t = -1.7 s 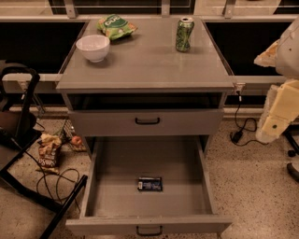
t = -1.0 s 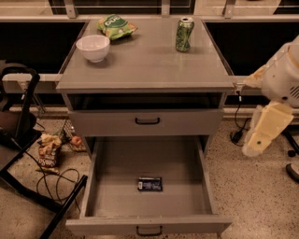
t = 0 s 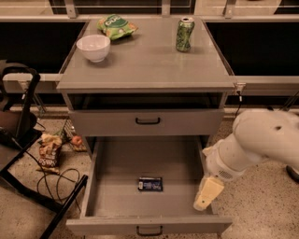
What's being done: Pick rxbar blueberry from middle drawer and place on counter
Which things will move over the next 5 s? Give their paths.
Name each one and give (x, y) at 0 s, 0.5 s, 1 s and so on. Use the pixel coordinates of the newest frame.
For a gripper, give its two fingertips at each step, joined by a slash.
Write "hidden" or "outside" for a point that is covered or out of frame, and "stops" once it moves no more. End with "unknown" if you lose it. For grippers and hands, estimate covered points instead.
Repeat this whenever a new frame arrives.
robot gripper with yellow fingers: (199, 208)/(203, 151) (190, 207)/(196, 155) (178, 203)/(182, 154) (165, 198)/(168, 154) (154, 195)/(158, 155) (152, 196)/(155, 158) (150, 199)/(152, 162) (148, 201)/(150, 167) (147, 198)/(148, 171) (146, 194)/(146, 173) (145, 191)/(145, 176)

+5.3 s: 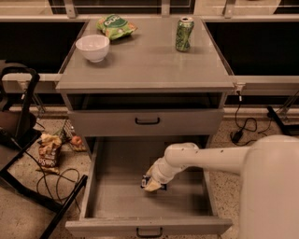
dark blue rxbar blueberry: (154, 183) (156, 173) (156, 139) (157, 102) (155, 67) (155, 57) (161, 60) (160, 61) (160, 63) (158, 73) (157, 77)
robot gripper with yellow fingers: (147, 189)/(147, 174) (148, 181)/(146, 164) (147, 148)/(144, 129) (148, 112)/(144, 93) (146, 77)/(141, 59) (147, 67)/(142, 48) (154, 69)/(149, 51) (152, 70)/(148, 52) (152, 72)/(148, 54) (155, 80)/(151, 39) (163, 76)/(158, 23)

